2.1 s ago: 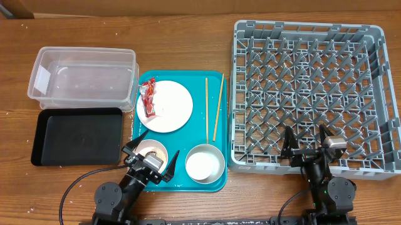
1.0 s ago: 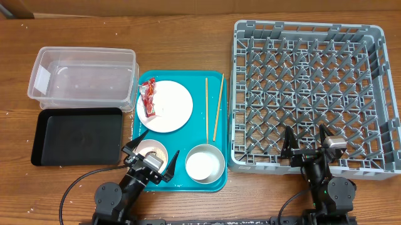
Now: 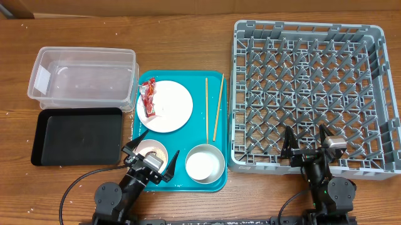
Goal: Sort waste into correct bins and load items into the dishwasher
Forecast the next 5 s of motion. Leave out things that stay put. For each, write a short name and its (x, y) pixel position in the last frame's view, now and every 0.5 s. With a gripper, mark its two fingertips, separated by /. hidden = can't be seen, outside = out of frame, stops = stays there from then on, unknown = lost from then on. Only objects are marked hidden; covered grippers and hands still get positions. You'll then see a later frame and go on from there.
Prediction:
white cup: (200, 166) (200, 166) (200, 166) (200, 166) (200, 166) (200, 166) (200, 166) (200, 166) (200, 165) (202, 158) (203, 138)
robot's left gripper: (149, 131)/(178, 151) (149, 131)/(178, 151) (149, 131)/(178, 151) (162, 133)/(188, 161) (161, 129)/(187, 154) (176, 116)/(198, 129) (176, 118)/(198, 125) (168, 136)/(195, 142) (178, 150)/(200, 153) (192, 152)/(195, 152) (190, 135)/(190, 135)
robot's right gripper: (288, 127)/(320, 125) (288, 127)/(320, 125) (288, 127)/(320, 125) (274, 133)/(302, 123) (282, 127)/(310, 117) (266, 108)/(288, 106) (264, 111)/(285, 111) (254, 116)/(275, 116) (240, 123)/(264, 122) stops

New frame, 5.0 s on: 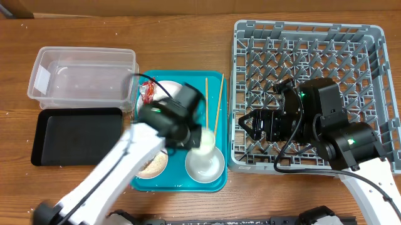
white cup: (203, 141) (199, 105) (203, 108) (267, 105) (268, 143) (266, 149) stops
pink bowl: (148, 159) (148, 159) (148, 159) (148, 159) (148, 159) (148, 159) (147, 160) (146, 162) (128, 132) (117, 127) (94, 127)
brown food scrap: (147, 161) (147, 161) (147, 161) (147, 161) (147, 161) (147, 161) (147, 161) hidden hidden hidden (91, 159)
white rice: (151, 162) (151, 162) (151, 162) (151, 162) (151, 162) (151, 162) (150, 163) (148, 165) hidden (108, 149) (97, 146)
robot's left gripper: (190, 140)/(190, 140) (190, 105)/(190, 105) (195, 108)/(197, 107) (161, 114)/(185, 106) (159, 116)/(186, 111) (157, 132)/(184, 130) (159, 157)/(172, 153) (165, 159)/(165, 159) (134, 122)/(134, 122) (107, 116)/(107, 116) (83, 119)/(83, 119)
robot's right gripper: (240, 123)/(264, 121) (223, 111)/(238, 96) (206, 126)/(212, 110) (265, 123)/(283, 123) (264, 150)/(286, 153) (255, 129)/(287, 134) (256, 105)/(290, 110) (252, 107)/(284, 112) stops

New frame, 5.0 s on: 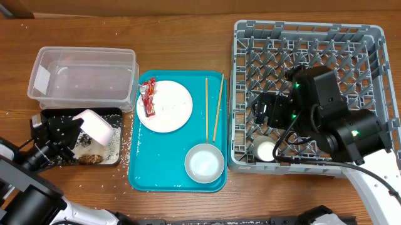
pink bowl: (94, 127) (100, 121) (130, 138) (150, 158) (155, 167) stops
crumpled white napkin: (163, 103) (163, 103) (163, 103) hidden hidden hidden hidden (170, 82) hidden (87, 88) (87, 88)
red wrapper: (148, 97) (148, 97) (148, 97) hidden hidden hidden hidden (149, 106) (149, 106) (149, 106) (135, 100)
robot's left gripper: (83, 119)/(83, 119) (88, 120)/(88, 120) (148, 127)/(148, 127) (165, 157)/(178, 155) (151, 94)/(179, 89) (163, 110)/(179, 107) (174, 106)/(174, 106) (134, 74)/(134, 74) (120, 83)/(148, 75) (146, 106)/(166, 105) (158, 103)/(158, 103)

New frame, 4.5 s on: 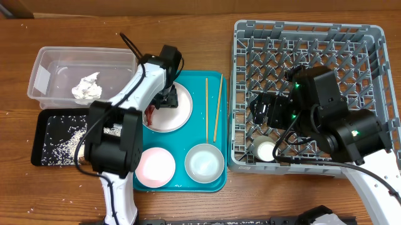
red wrapper: (149, 106) (135, 100) (122, 94) (111, 89) hidden hidden (111, 89) stops
robot's left gripper: (146, 106)/(166, 105) (158, 103)/(158, 103) (92, 86)/(120, 73) (103, 86)/(132, 76) (124, 105)/(166, 107) (117, 81)/(161, 84) (105, 112)/(147, 120) (125, 131)/(160, 140) (131, 133)/(163, 142) stops
robot's right gripper: (252, 107)/(284, 112) (252, 107)/(285, 112) (252, 109)/(285, 114) (252, 109)/(285, 114) (252, 108)/(285, 113) (252, 108)/(285, 113) (252, 108)/(285, 113) (252, 108)/(285, 113) (252, 108)/(285, 113) (238, 99)/(267, 104) (165, 152)/(186, 145)

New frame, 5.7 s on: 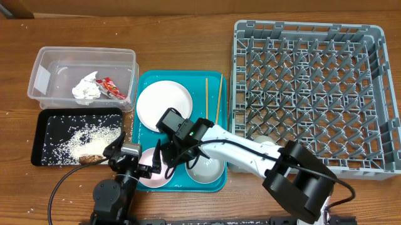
pink bowl: (155, 167) (223, 125) (291, 83) (326, 72) (309, 78) (273, 71) hidden hidden (271, 74) stops
robot's right gripper: (166, 163)/(175, 159) (186, 136)/(186, 136) (305, 94)/(305, 94) (335, 88)/(335, 88) (315, 89)/(316, 89) (306, 90)/(306, 90) (320, 90)/(320, 90) (272, 52)/(296, 61) (278, 89)/(289, 96) (311, 91)/(311, 91) (292, 66)/(315, 80)

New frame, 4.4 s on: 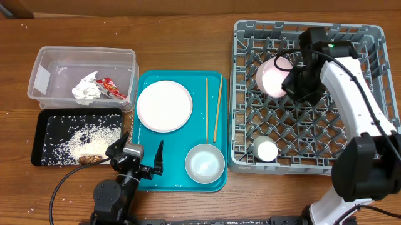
pink bowl: (274, 77) (273, 75) (268, 76) (280, 75) (296, 76) (300, 79) (304, 82) (293, 90) (281, 99) (277, 103) (278, 104)
white plate: (164, 106) (164, 106) (164, 106) (164, 106) (164, 106) (164, 106) (164, 106) (164, 106) (164, 106) (164, 106) (166, 115)
robot's right gripper: (295, 97)/(296, 97) (313, 67)/(327, 76) (277, 86)/(283, 90) (290, 91)/(290, 91) (360, 104)/(361, 105) (343, 99)/(343, 99) (315, 97)/(315, 97) (298, 105)/(302, 105) (282, 95)/(295, 98) (184, 93)/(199, 93) (192, 115)/(192, 115)

